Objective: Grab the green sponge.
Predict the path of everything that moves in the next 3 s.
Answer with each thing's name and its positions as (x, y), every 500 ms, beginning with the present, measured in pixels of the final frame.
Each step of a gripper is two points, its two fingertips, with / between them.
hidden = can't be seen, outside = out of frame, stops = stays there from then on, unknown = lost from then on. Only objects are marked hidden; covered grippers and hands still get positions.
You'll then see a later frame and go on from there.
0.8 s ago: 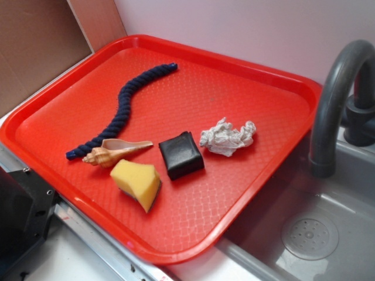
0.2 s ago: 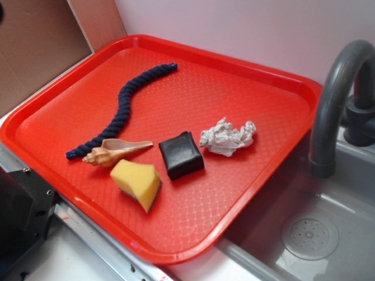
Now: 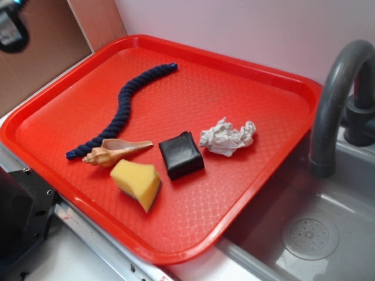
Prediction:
yellow and green sponge: (137, 183) (137, 183) (137, 183) (137, 183) (136, 186) (130, 175) (104, 129)
robot's right gripper: (17, 14)/(24, 37) (91, 56)/(68, 95) (122, 107)/(99, 147) (144, 149)/(123, 190) (150, 178)/(127, 218) (144, 183)/(131, 209) (117, 137)/(114, 157)

